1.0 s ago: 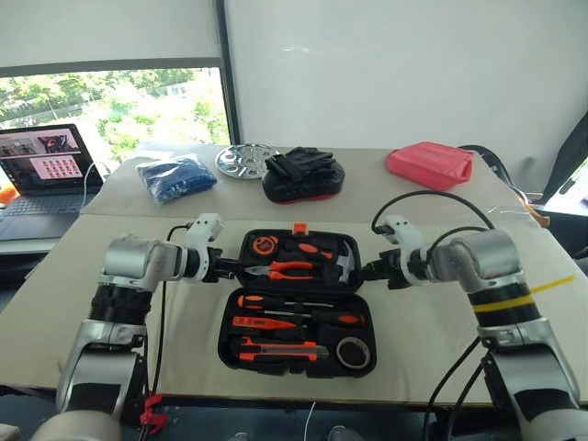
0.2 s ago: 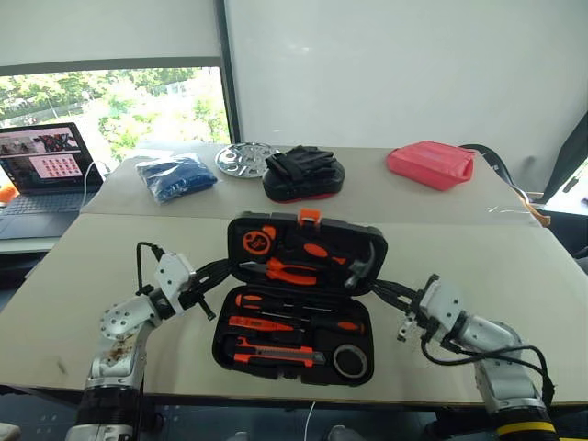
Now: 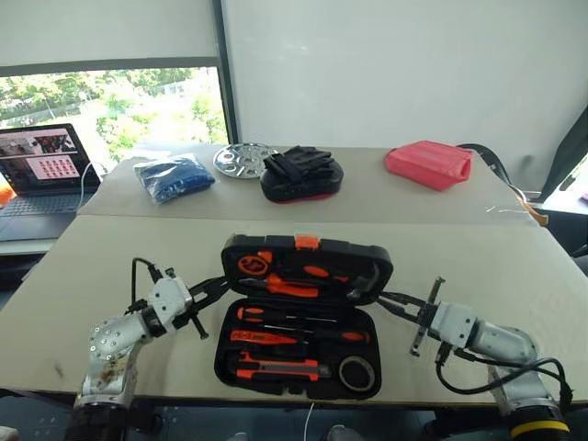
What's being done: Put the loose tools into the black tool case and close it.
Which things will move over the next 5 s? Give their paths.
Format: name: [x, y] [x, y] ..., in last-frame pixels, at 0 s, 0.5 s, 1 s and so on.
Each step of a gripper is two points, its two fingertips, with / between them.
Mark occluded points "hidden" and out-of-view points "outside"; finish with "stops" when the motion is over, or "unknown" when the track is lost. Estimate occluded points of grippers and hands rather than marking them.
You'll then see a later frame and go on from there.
black tool case with orange latch: [301, 316] [300, 328] [299, 340] [299, 347] [302, 330] [306, 315] [306, 315] [306, 315] [305, 314] [303, 311] [301, 307]
left gripper: [229, 277]/[231, 283] [215, 294]/[217, 299] [201, 310]/[202, 314] [209, 326]/[209, 328] [230, 335]/[230, 337] [248, 322]/[248, 325] [286, 288]/[286, 291] [311, 285]/[311, 288] [309, 287]/[308, 289] [308, 284]/[307, 287] [308, 281]/[307, 284]
right gripper: [379, 293]/[376, 300] [388, 318]/[387, 329] [398, 343]/[398, 358] [391, 355]/[391, 366] [372, 311]/[372, 315] [372, 300]/[372, 302] [371, 359]/[371, 362] [326, 358]/[326, 361] [317, 352]/[317, 355] [315, 348]/[316, 351] [314, 345]/[315, 348]

